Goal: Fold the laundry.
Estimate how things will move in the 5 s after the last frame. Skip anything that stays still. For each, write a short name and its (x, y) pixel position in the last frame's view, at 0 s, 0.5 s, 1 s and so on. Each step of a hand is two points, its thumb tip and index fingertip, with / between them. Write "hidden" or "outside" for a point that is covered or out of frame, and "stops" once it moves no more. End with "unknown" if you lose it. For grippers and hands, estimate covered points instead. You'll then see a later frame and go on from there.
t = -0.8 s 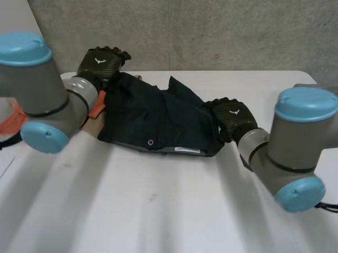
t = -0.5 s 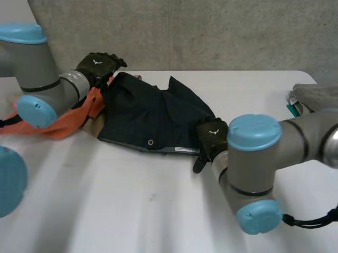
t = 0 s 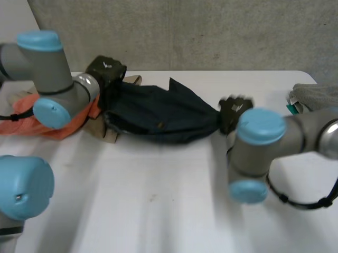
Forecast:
dark navy shorts: (160, 111) (195, 120) (201, 125) (203, 126) (201, 125) (199, 132) (201, 143) (206, 138) (200, 139) (182, 129) (182, 59)
left robot hand: (113, 91)/(121, 81) (167, 126)/(176, 110) (143, 144)/(156, 106) (142, 152)/(153, 115) (141, 133)/(149, 113) (113, 114)/(123, 97) (116, 139)/(130, 97) (134, 159)/(144, 134) (134, 168)/(144, 153) (112, 161)/(126, 148) outside
right robot hand: (222, 126)/(220, 114) (247, 80)/(243, 70) (248, 126)/(252, 94) (231, 168)/(233, 134) (227, 166)/(226, 146) (256, 128)/(249, 115) (251, 120)/(243, 108) (259, 106)/(253, 94) (271, 115)/(262, 103) (285, 151)/(270, 139) outside

